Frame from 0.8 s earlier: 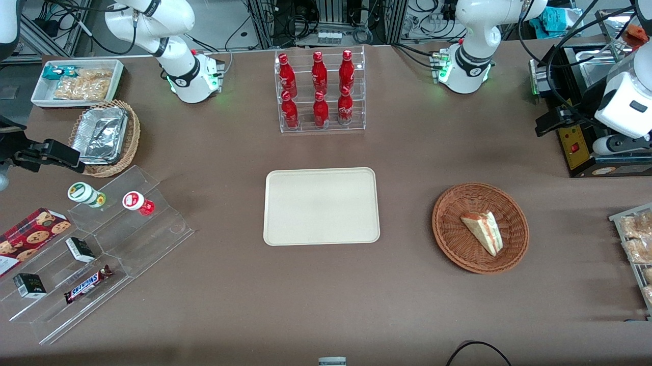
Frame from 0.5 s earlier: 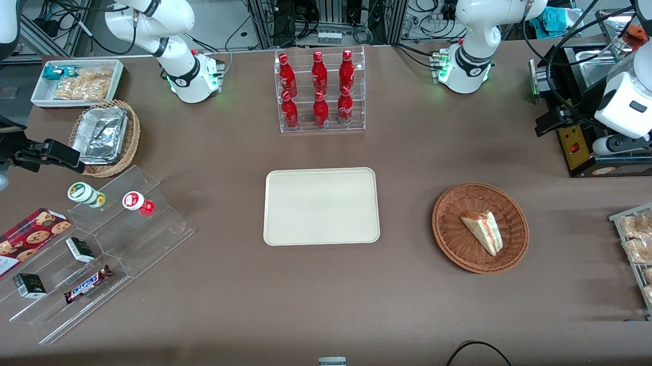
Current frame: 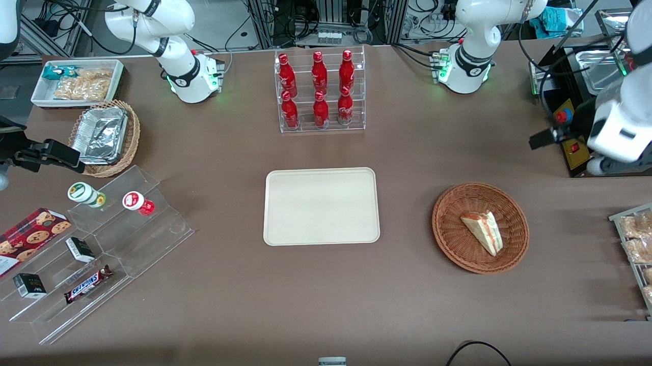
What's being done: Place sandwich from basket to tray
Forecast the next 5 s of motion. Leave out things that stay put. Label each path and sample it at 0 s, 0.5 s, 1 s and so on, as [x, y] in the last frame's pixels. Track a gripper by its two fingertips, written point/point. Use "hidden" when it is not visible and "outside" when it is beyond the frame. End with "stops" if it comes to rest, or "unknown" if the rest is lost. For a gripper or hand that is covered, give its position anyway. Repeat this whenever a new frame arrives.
wrapped triangular sandwich: [484, 231] [484, 231] [484, 231] [484, 231] [477, 226] [411, 218] [346, 211] [323, 207] stops
gripper: [532, 146]/[569, 134] [498, 208]/[525, 191] [480, 229]/[504, 211] [471, 230]/[490, 215] [476, 225]/[485, 218] [400, 201]/[410, 197] [334, 200]/[344, 200] [318, 195]/[328, 195] [310, 194]/[335, 193] [341, 209]/[372, 204] [421, 198]/[454, 195]

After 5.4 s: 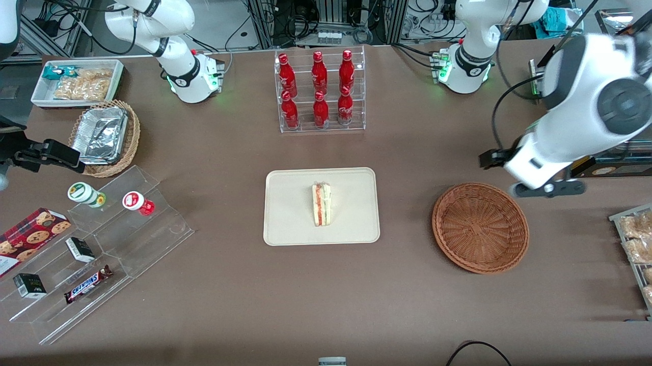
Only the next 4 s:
gripper: [485, 166]/[523, 164] [514, 152]/[555, 148] [520, 146]/[561, 142] [523, 145]/[564, 140] [527, 136]/[569, 128] [526, 128]/[567, 118] [536, 128]/[577, 119] [541, 132]/[584, 132] [546, 140]/[588, 142]

